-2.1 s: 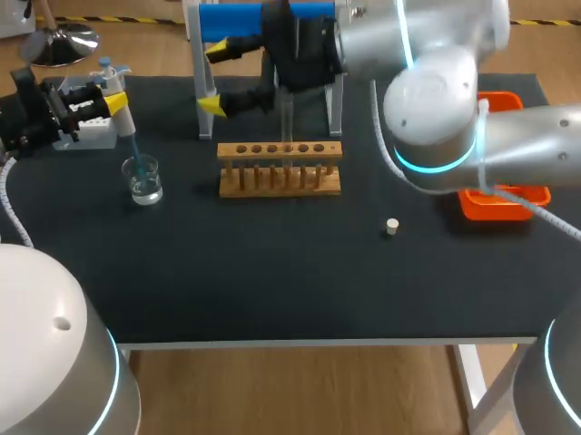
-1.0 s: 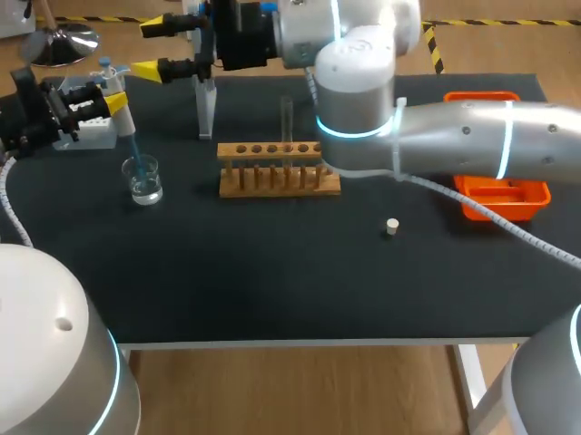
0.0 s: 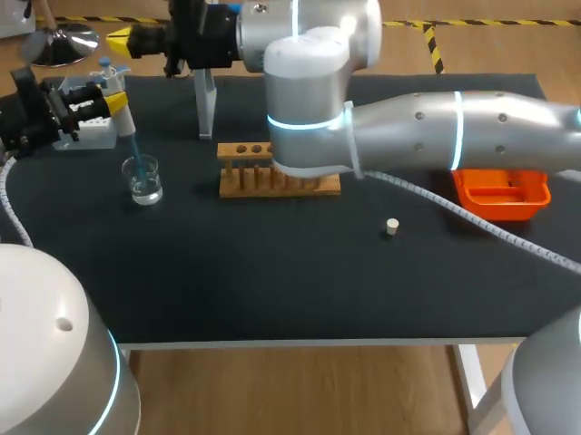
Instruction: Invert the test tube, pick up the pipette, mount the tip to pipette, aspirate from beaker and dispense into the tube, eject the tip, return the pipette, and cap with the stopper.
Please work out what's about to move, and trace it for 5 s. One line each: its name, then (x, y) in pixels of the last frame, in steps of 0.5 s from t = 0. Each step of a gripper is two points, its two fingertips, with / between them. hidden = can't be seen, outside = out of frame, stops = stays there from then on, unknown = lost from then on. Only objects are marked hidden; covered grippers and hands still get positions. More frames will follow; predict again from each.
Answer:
robot's right gripper: (105, 43)/(105, 43) (94, 44)/(94, 44) (93, 50)/(93, 50) (94, 56)/(94, 56) (96, 61)/(96, 61) (102, 71)/(102, 71) (97, 48)/(99, 43) (130, 52)/(140, 17) (199, 67)/(205, 28) (266, 77)/(269, 41) (303, 98)/(300, 62)

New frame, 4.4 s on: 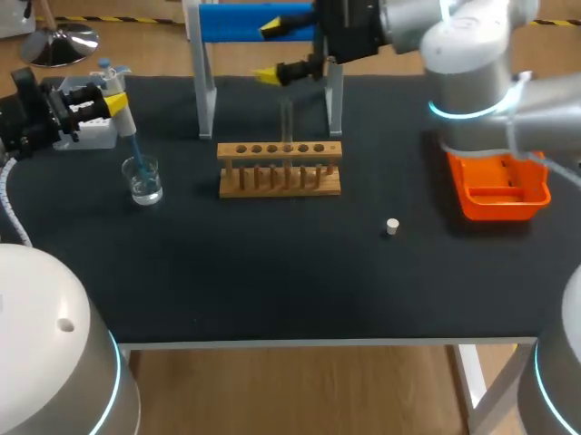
robot's right gripper: (255, 75)/(258, 38) (300, 91)/(297, 56) (306, 114)/(304, 79) (302, 125)/(301, 91) (292, 132)/(292, 99) (279, 135)/(279, 102) (271, 135)/(272, 102) stops

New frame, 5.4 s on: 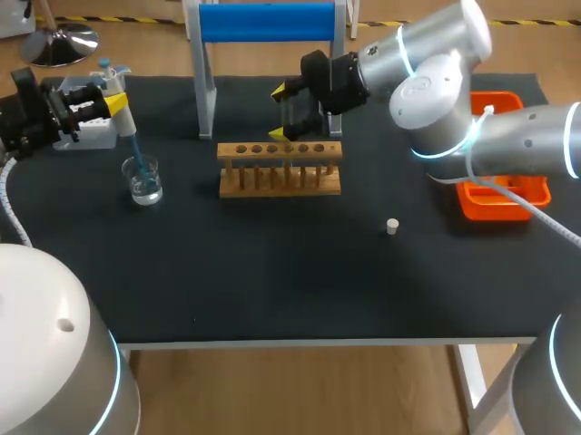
white pipette with blue tip: (121, 113) (123, 100) (128, 67) (155, 45) (182, 24) (214, 7) (244, 2) (264, 0) (273, 1) (279, 2) (280, 2)
robot's left gripper: (120, 87)/(125, 94) (121, 71)/(126, 79) (131, 37)/(136, 46) (158, 6)/(163, 14) outside outside outside outside outside outside outside

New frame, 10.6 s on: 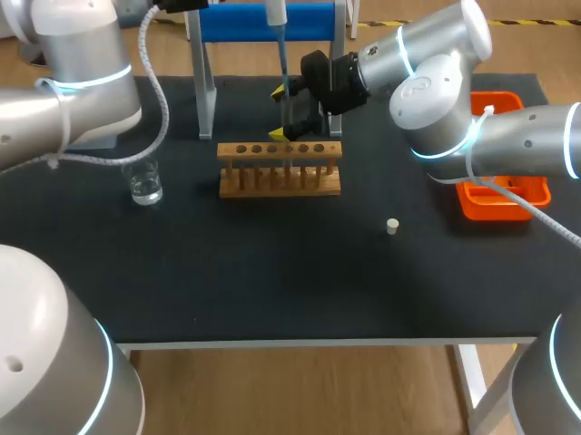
white pipette with blue tip: (275, 7) (279, 12) (273, 13) (276, 18) (277, 22) (278, 26) (279, 31) (277, 36) stops
robot's left gripper: outside outside outside outside outside outside outside outside/(285, 4) stops

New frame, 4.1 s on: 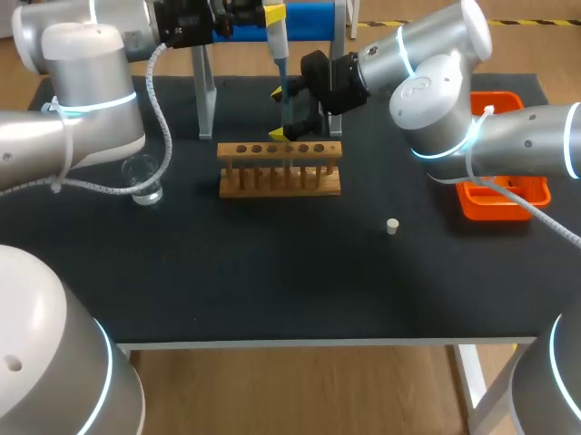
white pipette with blue tip: (277, 39) (277, 38) (277, 36) (279, 37) (281, 38) (281, 41) (281, 43) (285, 45) stops
robot's left gripper: (282, 2)/(285, 8) (281, 0)/(284, 6) outside/(286, 5) (284, 1)/(287, 7) outside/(289, 6) (285, 4)/(288, 10) (288, 6)/(291, 13) (293, 8)/(296, 15) stops

